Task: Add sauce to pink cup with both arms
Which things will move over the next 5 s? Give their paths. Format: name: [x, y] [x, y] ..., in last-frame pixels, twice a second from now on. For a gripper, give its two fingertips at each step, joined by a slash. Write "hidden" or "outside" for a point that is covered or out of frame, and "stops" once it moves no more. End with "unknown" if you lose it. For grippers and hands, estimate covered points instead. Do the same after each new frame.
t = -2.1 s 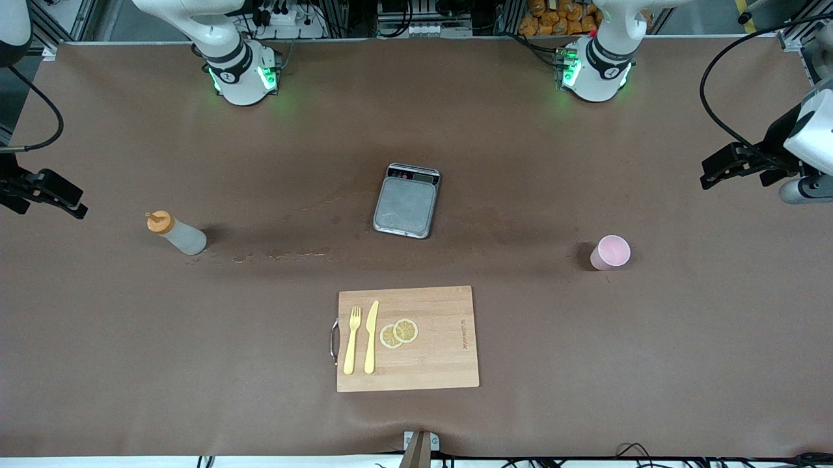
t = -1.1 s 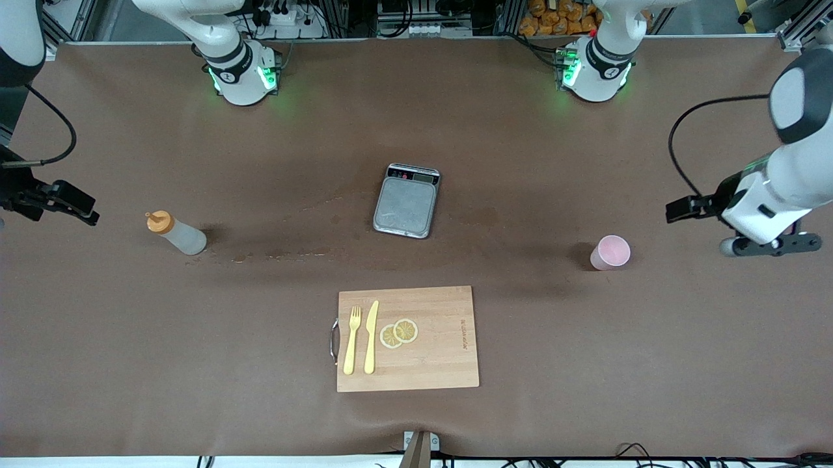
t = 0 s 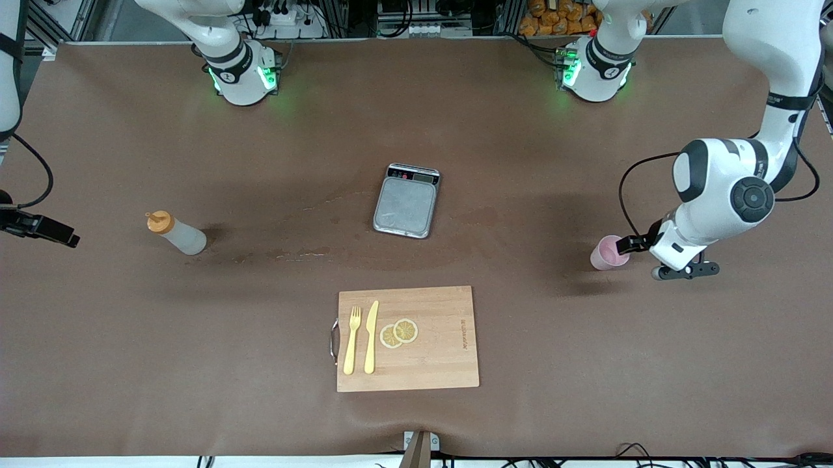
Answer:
pink cup: [610, 252] [610, 252] [608, 252] [550, 240] [487, 217] [433, 199] [409, 196] [403, 200] stops
robot's left gripper: [621, 252]/[653, 248] [621, 251]/[634, 250] [622, 251]/[623, 251] [564, 238]/[565, 238] [488, 203]/[489, 203] [445, 189]/[446, 188] [421, 184]/[422, 183] [414, 191]/[415, 190] [414, 191]/[415, 191] [406, 197]/[422, 189] [413, 210]/[444, 192]
robot's right gripper: [27, 233]/[74, 242] [28, 236]/[71, 247] [52, 243]/[81, 258] [64, 245]/[89, 261] [92, 235]/[110, 255] [122, 235]/[130, 261] [152, 227]/[154, 256] [159, 227]/[161, 258] [164, 227]/[166, 258] [173, 221]/[176, 252] [181, 219]/[186, 250]

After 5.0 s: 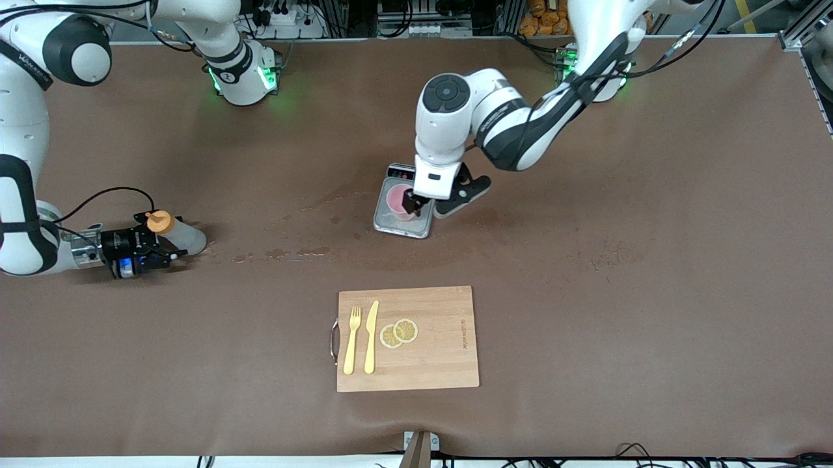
sauce bottle with orange cap: [180, 234] [180, 234] [176, 233] [169, 235] [166, 237] [178, 234] [194, 230] [208, 227] [243, 223] [276, 219] [304, 214]
robot's left gripper: [417, 212]/[448, 193] [481, 239]/[517, 218] [551, 260]/[593, 245] [568, 256]/[612, 243] [605, 244]/[653, 236] [686, 213]/[739, 209] [699, 194]/[752, 190] [695, 187]/[748, 184] stops
robot's right gripper: [181, 219]/[187, 249] [187, 221]/[192, 246] [186, 225]/[189, 240] [179, 227]/[183, 243] [177, 229]/[183, 245] [180, 226]/[187, 243] [197, 222]/[205, 240] [210, 220]/[218, 238] [236, 215]/[244, 233] [265, 212]/[271, 230] [286, 207]/[290, 225]

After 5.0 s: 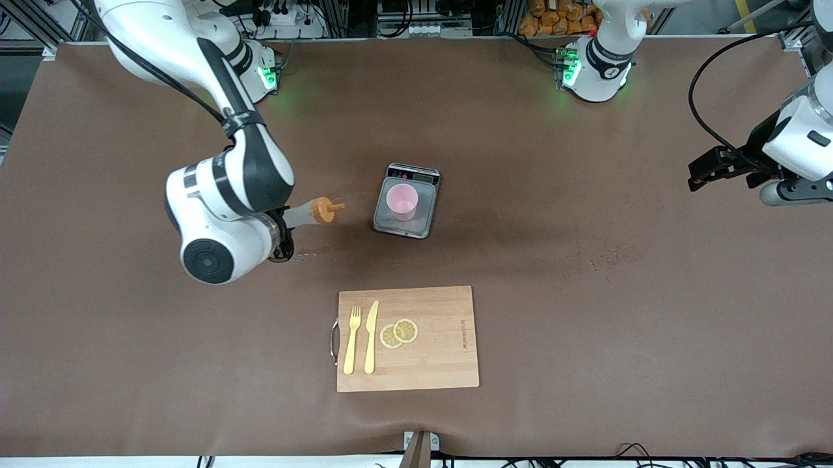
sauce bottle with orange cap: [303, 214] [320, 208] [325, 205] [330, 203] [337, 199] [338, 197] [337, 198] [329, 203] [300, 214] [251, 217] [208, 221]
robot's left gripper: [693, 187]/[746, 184] [689, 187]/[742, 184] [684, 186]/[737, 184] [681, 187]/[734, 185] stops
robot's right gripper: [285, 207]/[289, 225] [297, 202]/[301, 219] [301, 198]/[304, 215] [298, 195]/[300, 212] [309, 188]/[309, 204] [306, 184]/[305, 201] [306, 185]/[305, 202] [302, 194]/[303, 211] [277, 205]/[280, 221] [239, 207]/[245, 225] [199, 210]/[208, 227]

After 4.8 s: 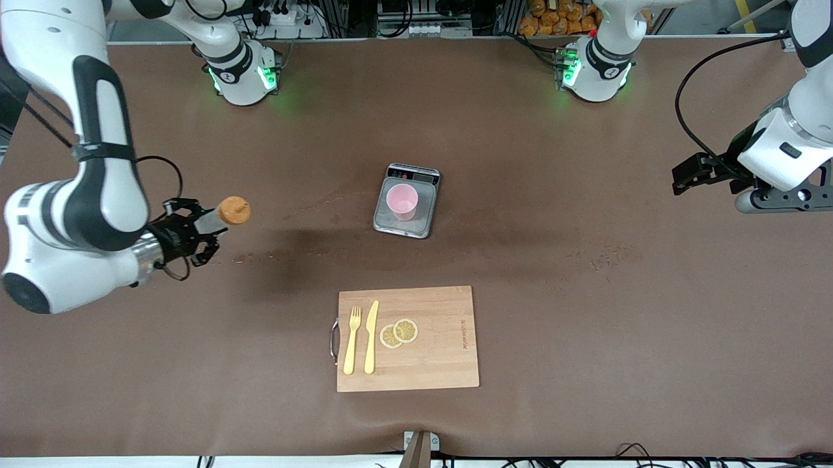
sauce bottle with orange cap: [220, 218] [187, 224] [160, 231] [162, 235] [177, 242] [184, 242] stops
robot's right gripper: [217, 209]/[225, 227] [178, 214]/[186, 230] [171, 224]/[177, 239] [173, 228]/[177, 243] [187, 234]/[191, 249] [193, 234]/[198, 250] [193, 230]/[201, 255] [172, 235]/[180, 265] [134, 238]/[140, 273] [119, 233]/[127, 268] [118, 231]/[139, 260]

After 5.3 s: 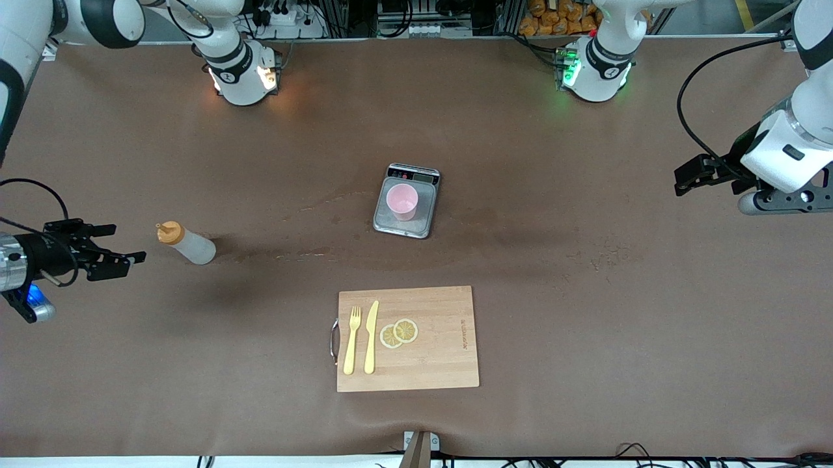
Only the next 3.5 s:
robot's left gripper: [679, 192]/[731, 190] [679, 192]/[731, 190] [680, 192]/[732, 190] [680, 192]/[732, 190] [680, 192]/[732, 190] [696, 187]/[750, 184] [701, 185]/[756, 182] [704, 184]/[760, 181]
robot's right gripper: [116, 230]/[144, 255] [88, 244]/[123, 257] [94, 240]/[132, 248] [60, 239]/[111, 243] [56, 232]/[109, 234] [60, 232]/[112, 234] [65, 221]/[116, 222] [49, 223]/[103, 224]

